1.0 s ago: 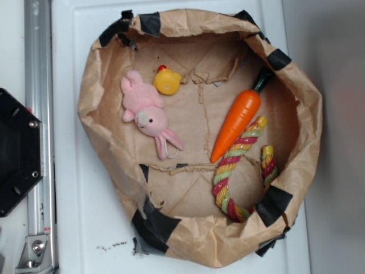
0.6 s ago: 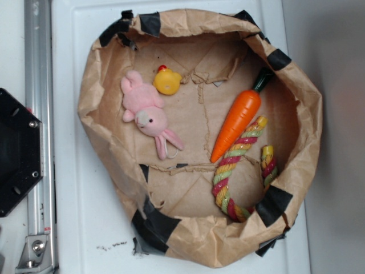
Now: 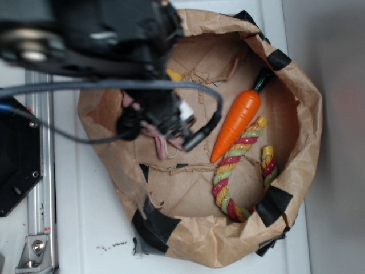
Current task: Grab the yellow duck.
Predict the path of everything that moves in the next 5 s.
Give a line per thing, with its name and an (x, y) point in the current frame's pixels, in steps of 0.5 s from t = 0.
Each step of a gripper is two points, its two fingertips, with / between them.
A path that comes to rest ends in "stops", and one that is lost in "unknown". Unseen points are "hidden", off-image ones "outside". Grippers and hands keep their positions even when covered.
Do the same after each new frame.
pink plush bunny: (148, 112) (148, 112) (148, 112) (148, 112) (148, 112) (148, 112) (148, 112) (148, 112) (148, 112) (147, 113) (141, 118)
black robot gripper: (178, 129)/(129, 54) (229, 123)/(191, 62) (229, 122)/(192, 60) (218, 124)/(180, 60) (200, 129)/(160, 60) (187, 132)/(145, 60) (192, 130)/(151, 58) (197, 130)/(156, 59) (195, 129)/(154, 58) (196, 128)/(155, 58) (185, 127)/(145, 58)

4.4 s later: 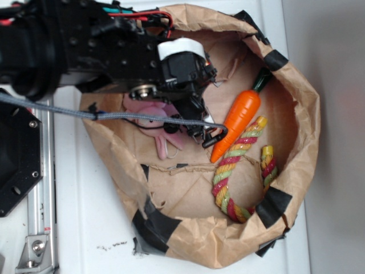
yellow rubber duck: hidden hidden hidden hidden hidden hidden (141, 105) (158, 117) (164, 122) stops
pink plush bunny: (148, 112) (142, 117) (137, 122) (133, 126) (130, 129) (127, 133) (120, 132) (117, 132) (117, 133) (117, 135) (124, 138)
black robot gripper: (198, 128)/(157, 58) (188, 127)/(147, 58) (177, 127)/(137, 57) (168, 129)/(130, 60) (161, 133)/(125, 64) (154, 137)/(120, 69) (145, 141)/(111, 70) (143, 141)/(110, 71) (144, 144)/(110, 73) (147, 153)/(109, 79) (159, 159)/(119, 86)

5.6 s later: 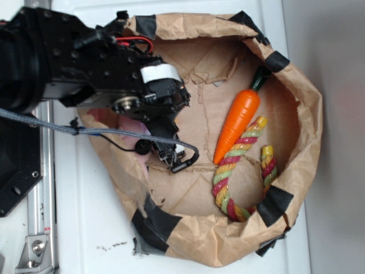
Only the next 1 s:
black robot gripper: (171, 158)/(135, 88) (178, 156)/(143, 89) (177, 146)/(155, 103)

